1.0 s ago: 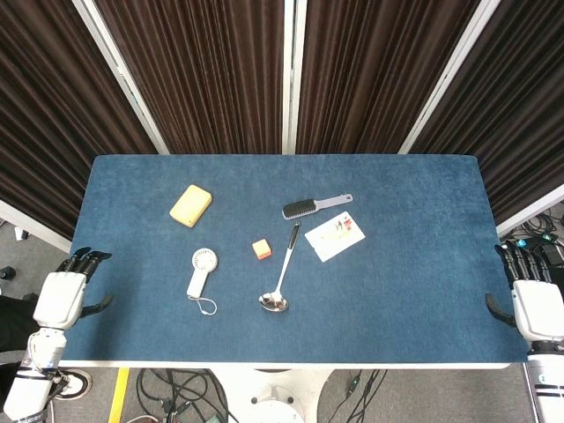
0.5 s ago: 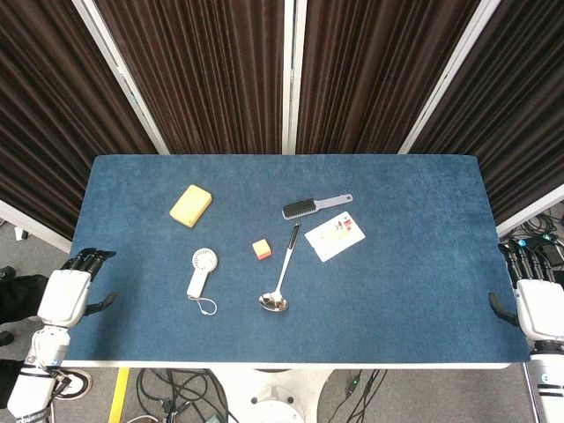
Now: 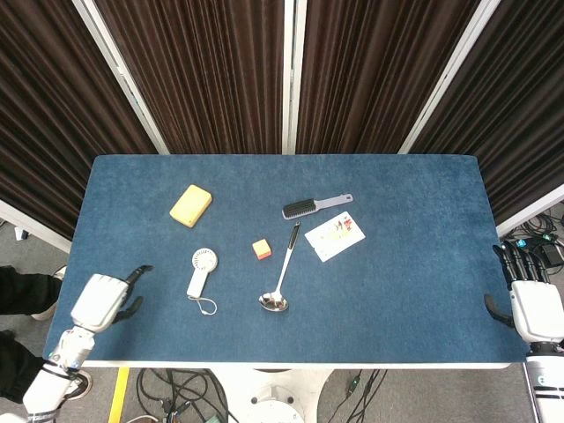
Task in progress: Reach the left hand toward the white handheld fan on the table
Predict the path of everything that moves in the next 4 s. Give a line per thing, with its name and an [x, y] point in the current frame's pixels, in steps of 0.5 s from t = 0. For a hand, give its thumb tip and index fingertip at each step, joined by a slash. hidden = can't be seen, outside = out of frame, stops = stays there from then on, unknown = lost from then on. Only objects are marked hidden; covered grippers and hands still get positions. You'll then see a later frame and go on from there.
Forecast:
left robot hand: [141, 298]/[152, 267] [173, 303]/[187, 275] [184, 302]/[198, 275] [185, 298]/[198, 272] [187, 296]/[199, 271] [187, 296]/[198, 272] [182, 297]/[198, 273] [178, 293]/[196, 269] [163, 277]/[171, 246]

